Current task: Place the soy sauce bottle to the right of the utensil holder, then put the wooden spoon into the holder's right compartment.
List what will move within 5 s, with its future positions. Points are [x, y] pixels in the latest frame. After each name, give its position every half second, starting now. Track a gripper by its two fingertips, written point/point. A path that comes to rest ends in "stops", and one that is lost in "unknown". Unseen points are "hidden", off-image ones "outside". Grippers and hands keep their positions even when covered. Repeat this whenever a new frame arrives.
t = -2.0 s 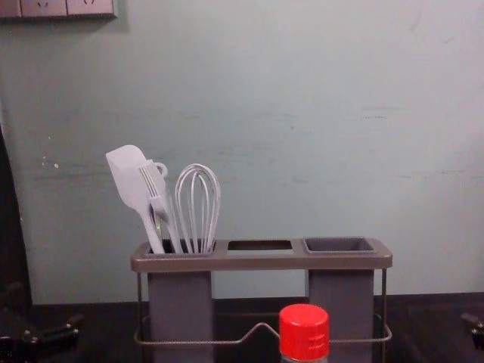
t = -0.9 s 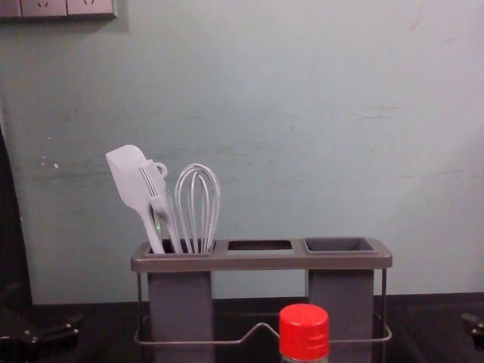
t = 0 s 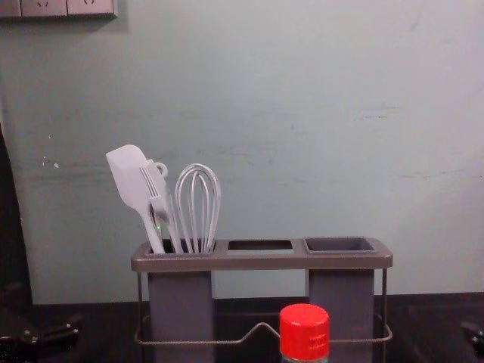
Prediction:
soy sauce bottle with red cap: [304, 335] [304, 335] [304, 335] [304, 335] [304, 335] [307, 338] [302, 336] [299, 335] [305, 335] [318, 324] [454, 304]
right gripper: [464, 328]/[482, 314] [458, 351]/[482, 333] [436, 359]/[482, 340] [405, 361]/[473, 317] [327, 361]/[406, 319] [252, 346]/[346, 307] [233, 337]/[329, 299] [236, 334]/[318, 309] [256, 326]/[304, 311] [269, 294]/[316, 280] [405, 252]/[442, 237]

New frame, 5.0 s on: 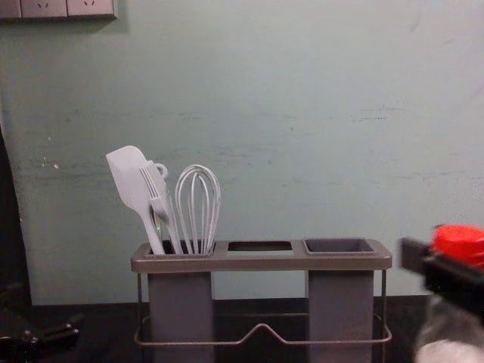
soy sauce bottle with red cap: [454, 304] [471, 318] [451, 302] [436, 297] [425, 301] [414, 304] stops
right gripper: [405, 252]/[442, 237] [454, 241]/[474, 232] [425, 234]/[450, 225] [410, 231]/[439, 222] [404, 230]/[438, 221] [398, 229]/[437, 221] [377, 263]/[425, 248] [352, 307]/[409, 282] [327, 350]/[393, 316] [371, 361]/[389, 336] [372, 361]/[390, 344]

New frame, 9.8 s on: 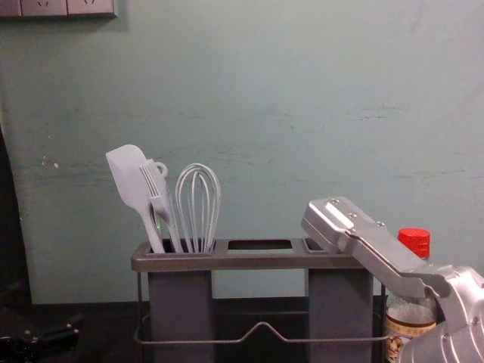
wooden spoon: hidden hidden hidden [407, 312] [413, 280] [421, 241] [430, 201] [400, 133] [338, 99] [334, 110] [332, 141]
right gripper: outside outside outside [342, 313]/[405, 281] [346, 271]/[411, 240] [351, 217]/[420, 188] [356, 164]/[429, 136] [331, 88]/[395, 65] [281, 42]/[336, 30] [289, 51]/[343, 46] [293, 80]/[347, 79]

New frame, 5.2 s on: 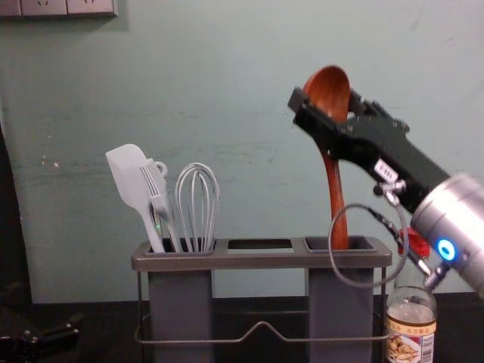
wooden spoon: [332, 159] [332, 200] [324, 221] [318, 238] stops
right gripper: [293, 98]/[347, 97] [293, 142]/[348, 140] [294, 148]/[352, 146] [296, 137]/[356, 135] [333, 49]/[397, 43] [423, 8]/[481, 0] outside outside outside outside outside

